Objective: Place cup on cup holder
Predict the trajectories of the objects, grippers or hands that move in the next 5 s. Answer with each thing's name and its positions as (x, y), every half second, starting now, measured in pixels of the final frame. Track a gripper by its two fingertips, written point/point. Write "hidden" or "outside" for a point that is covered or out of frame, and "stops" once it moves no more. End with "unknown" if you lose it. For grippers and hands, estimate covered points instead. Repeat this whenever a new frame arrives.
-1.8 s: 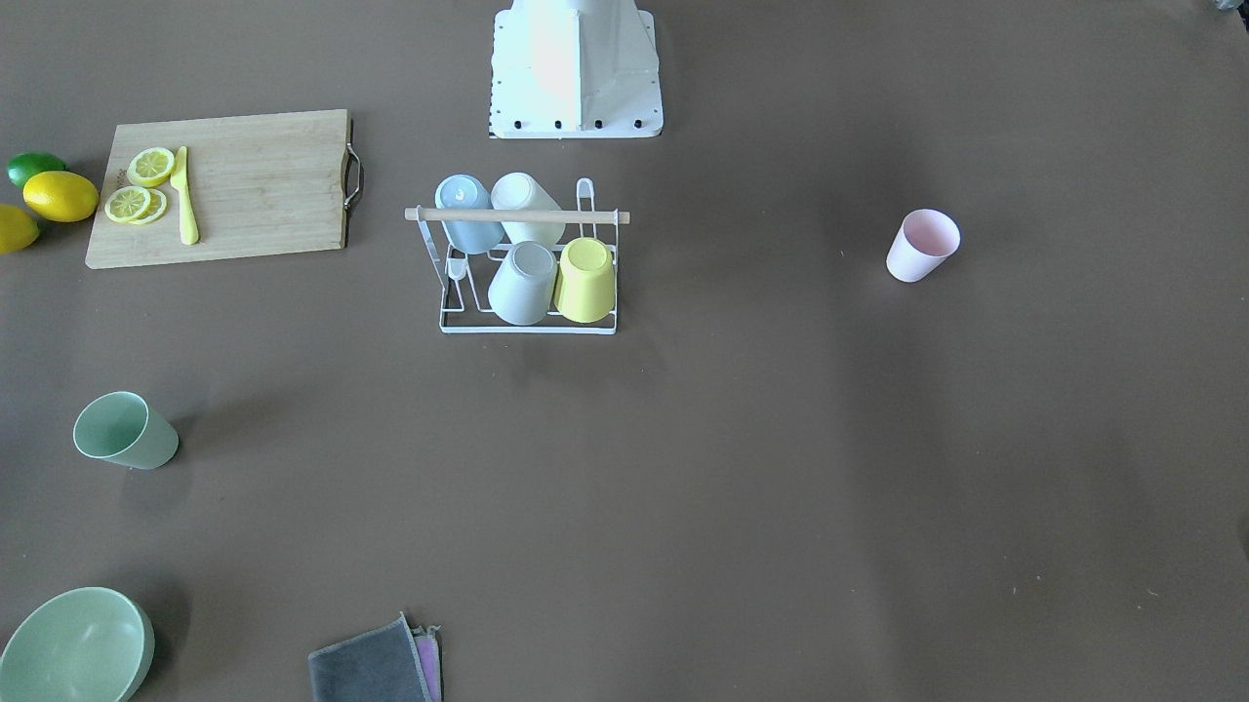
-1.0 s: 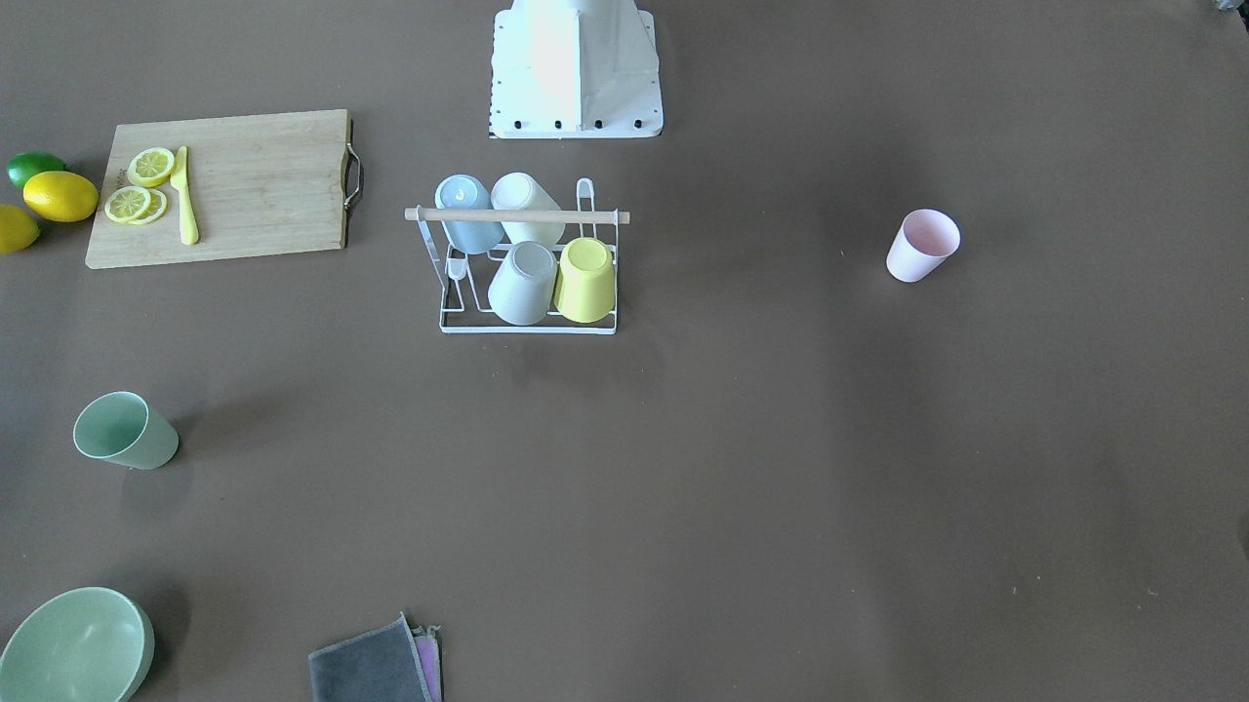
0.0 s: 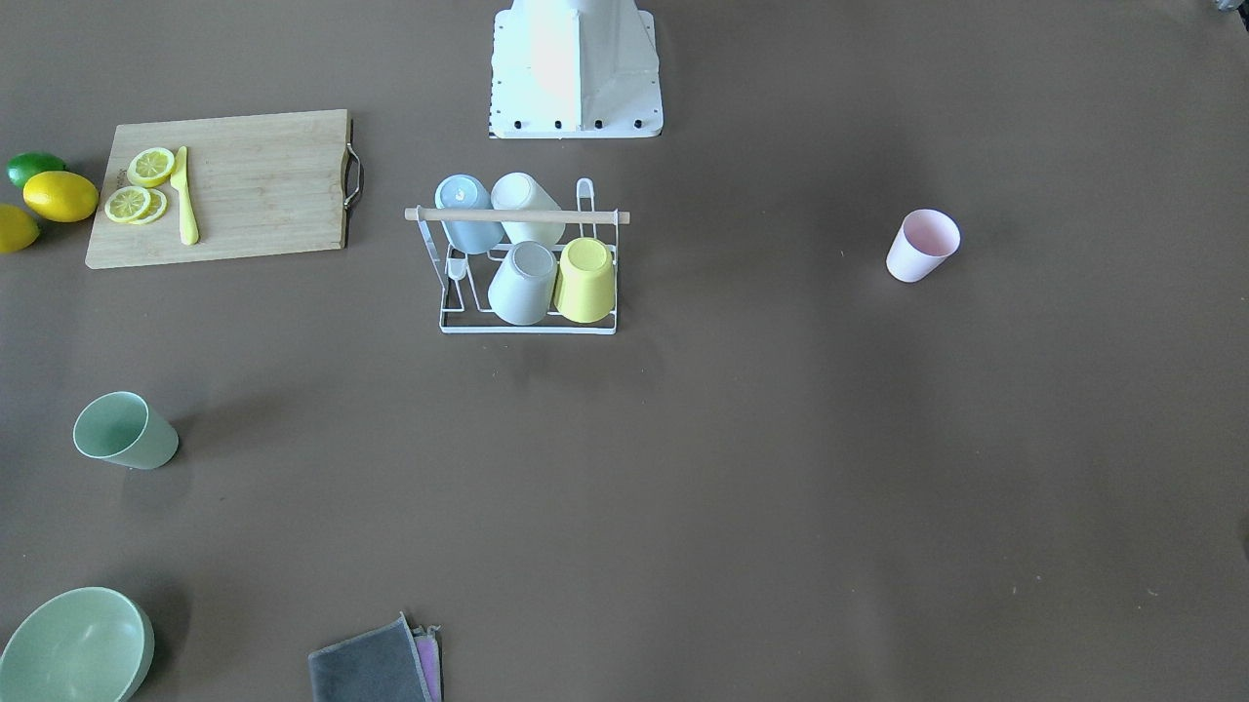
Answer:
robot's left gripper: outside outside outside/(1233, 263) (1246, 301)/(1154, 276) (1145, 289)/(1063, 257) (1037, 267)/(974, 226) (964, 261)/(918, 216) (928, 270)/(892, 221) (910, 267)/(880, 216) (917, 266)/(887, 215) (929, 268)/(900, 218)
robot's right gripper: outside outside outside (41, 320)/outside (111, 372)/(19, 406) (161, 420)/(75, 464) (169, 411)/(89, 464) (169, 421)/(94, 479) (165, 410)/(97, 470) stops

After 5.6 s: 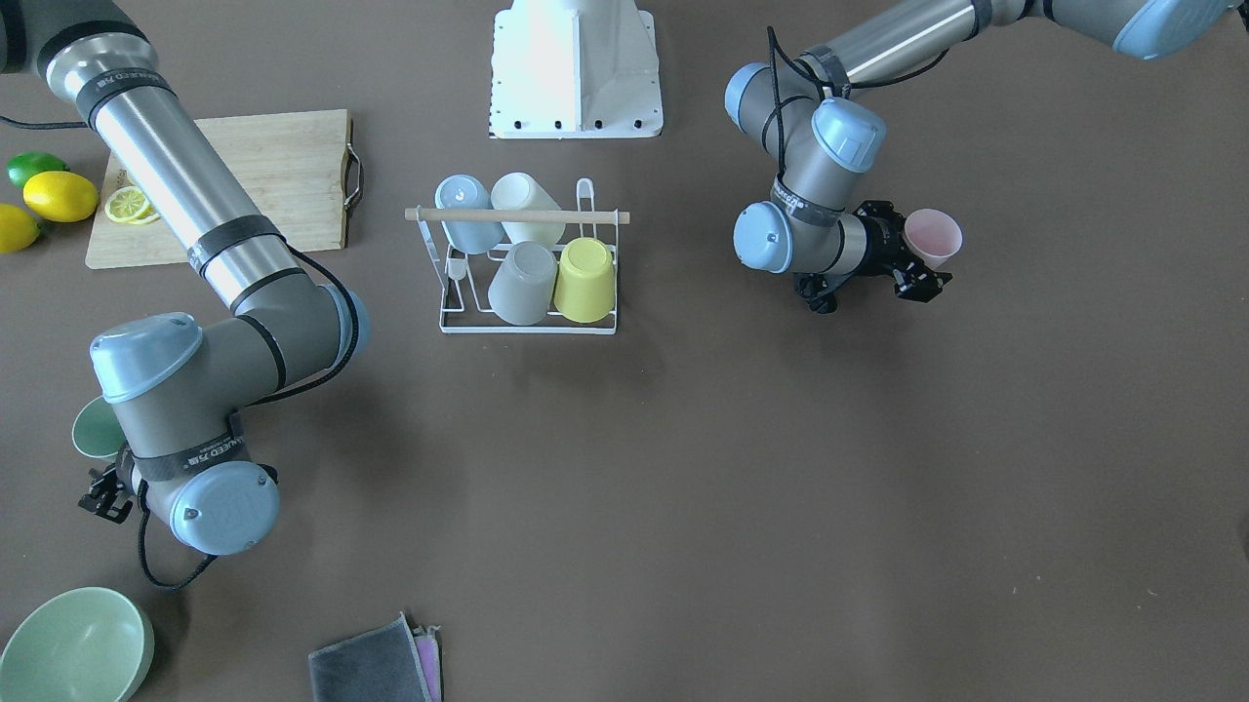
green cup: (125, 431) (125, 431) (125, 431) (125, 430) (123, 428) (130, 424) (156, 420) (222, 417) (287, 414) (296, 398) (304, 375)
pink cup: (925, 246) (931, 245) (937, 244) (944, 243) (956, 242) (990, 261) (1028, 284) (1042, 290) (1055, 295) (1040, 310) (1018, 325)
robot's left gripper: (945, 275)/(916, 226) (951, 275)/(922, 226) (960, 273)/(931, 225) (961, 273)/(934, 228) (965, 264)/(943, 228) (1009, 285)/(987, 245) (1058, 325)/(1029, 284) (1083, 344)/(1047, 303) (1079, 338)/(1041, 297) (1060, 354)/(1020, 315) (1046, 368)/(1001, 332)
robot's right gripper: (154, 406)/(102, 472) (153, 403)/(106, 470) (153, 401)/(111, 470) (160, 399)/(121, 468) (156, 400)/(124, 461) (150, 403)/(124, 456) (187, 401)/(160, 458) (276, 403)/(241, 459) (327, 397)/(283, 453) (347, 376)/(301, 435) (331, 363)/(283, 422)

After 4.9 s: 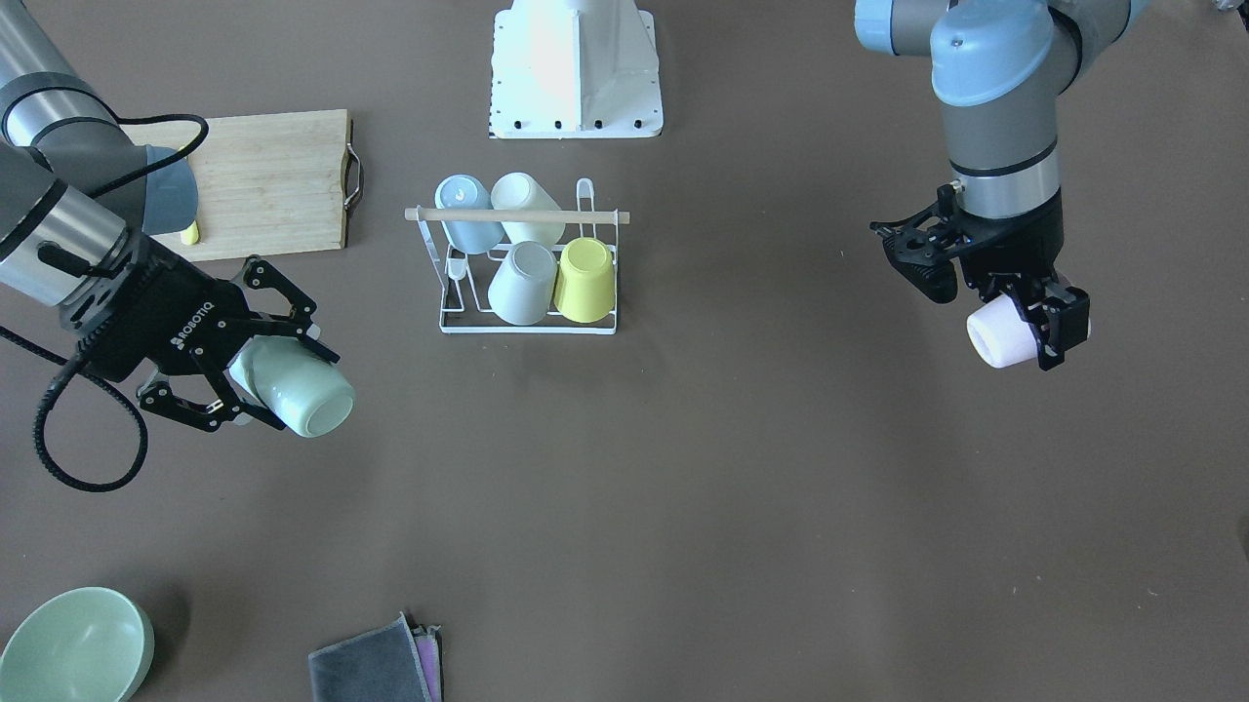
green cup: (293, 382) (355, 340) (414, 298) (440, 249) (448, 232) (453, 232) (461, 236) (462, 236) (457, 236) (448, 236) (447, 253)
pink cup: (1023, 324) (996, 332) (971, 339) (967, 339) (957, 335) (939, 324) (917, 308) (853, 278) (807, 245) (772, 210) (749, 185)
robot's left gripper: (1049, 365)/(1005, 329) (1009, 375)/(962, 340) (1000, 379)/(954, 343) (996, 379)/(950, 344) (988, 375)/(941, 339) (960, 375)/(914, 340) (933, 353)/(887, 318) (852, 322)/(811, 289) (808, 291)/(770, 258) (749, 243)/(715, 208) (742, 224)/(710, 188)
robot's right gripper: (336, 364)/(288, 423) (351, 352)/(305, 413) (452, 268)/(423, 330) (467, 216)/(449, 274) (474, 208)/(461, 264) (480, 213)/(466, 268) (487, 215)/(474, 270) (489, 213)/(476, 266) (484, 217)/(471, 270) (475, 213)/(462, 267) (468, 213)/(455, 268)

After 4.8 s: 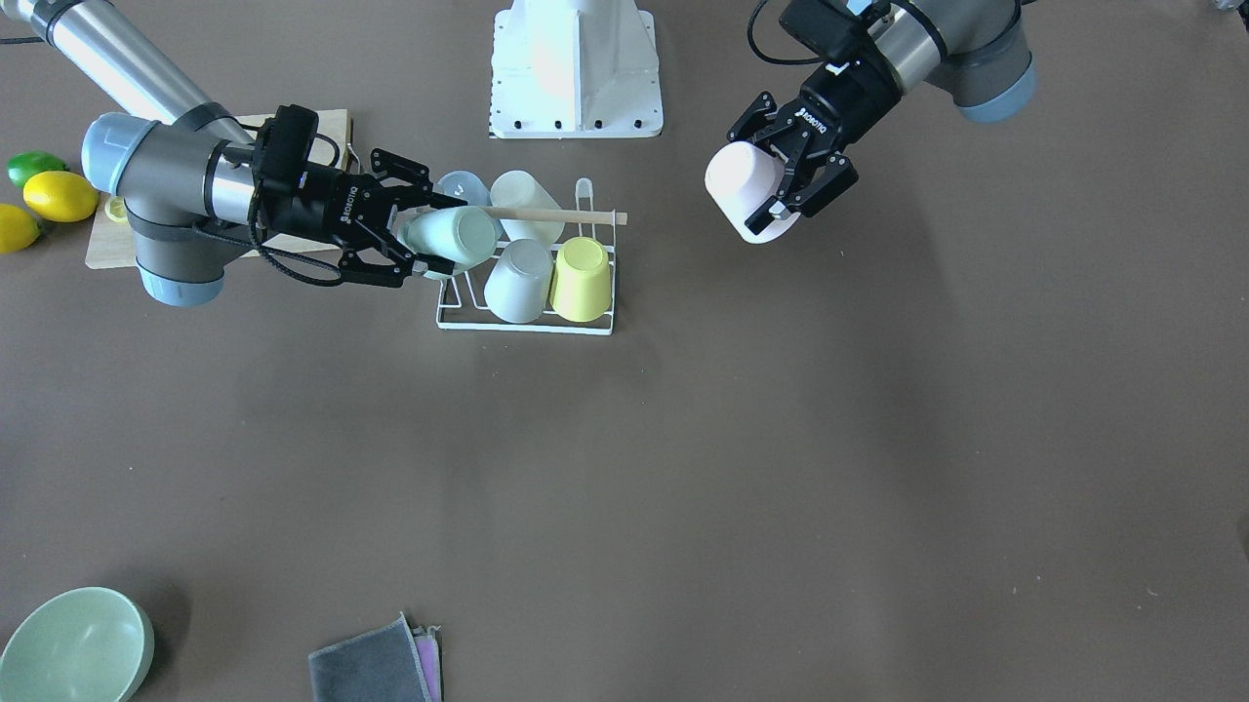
green cup: (443, 236) (452, 273) (454, 283) stops
pink cup: (753, 191) (744, 179) (703, 124) (650, 117) (596, 122) (583, 141) (574, 162) (578, 180) (582, 198) stops
robot's left gripper: (746, 232)/(713, 196) (734, 214)/(705, 178) (691, 158)/(668, 121) (602, 130)/(587, 87) (564, 161)/(551, 117) (558, 187)/(545, 143) (555, 192)/(542, 149) (555, 193)/(542, 150) (561, 197)/(545, 145) (567, 197)/(548, 140) (603, 205)/(578, 148)
robot's right gripper: (470, 213)/(458, 267) (459, 202)/(442, 274) (437, 205)/(420, 277) (347, 259)/(321, 335) (245, 338)/(193, 409) (144, 342)/(72, 393) (10, 339)/outside outside outside outside outside

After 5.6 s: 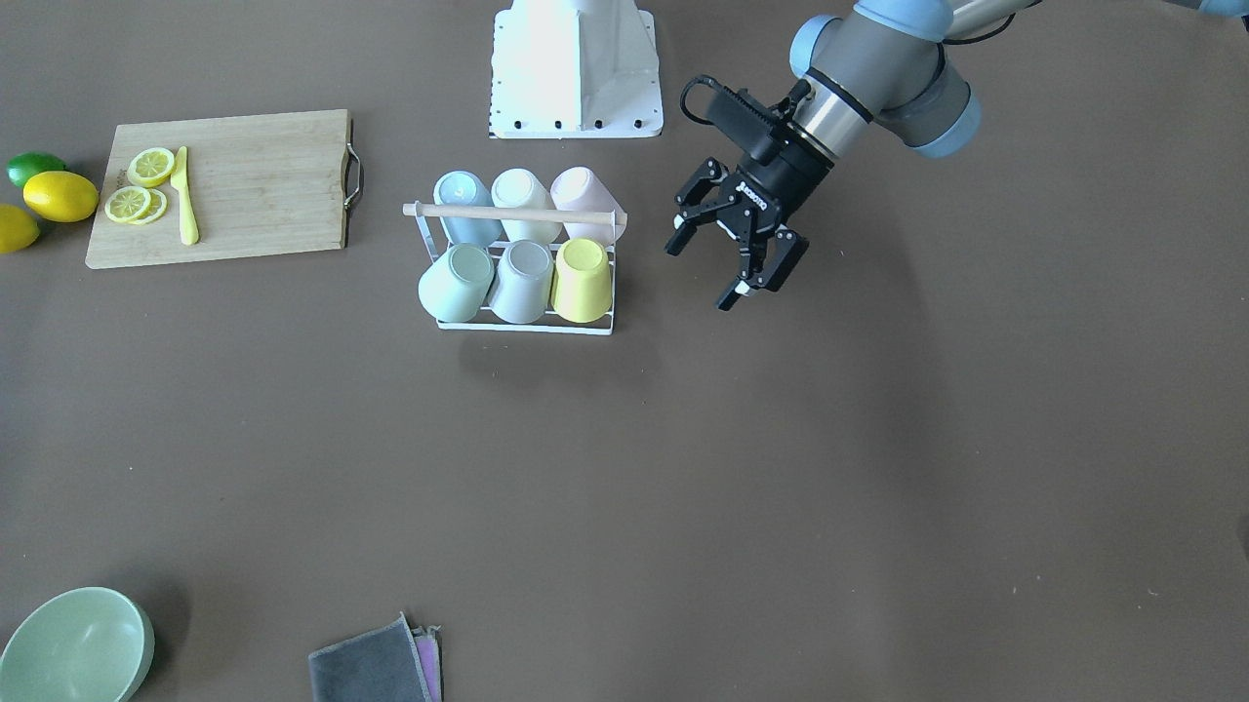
robot's left gripper: (719, 311)/(673, 260) (846, 387)/(787, 347) (910, 395)/(849, 360) (975, 403)/(899, 377) (1092, 385)/(1005, 365) (1236, 322)/(1155, 321) outside/(1243, 252) outside stops

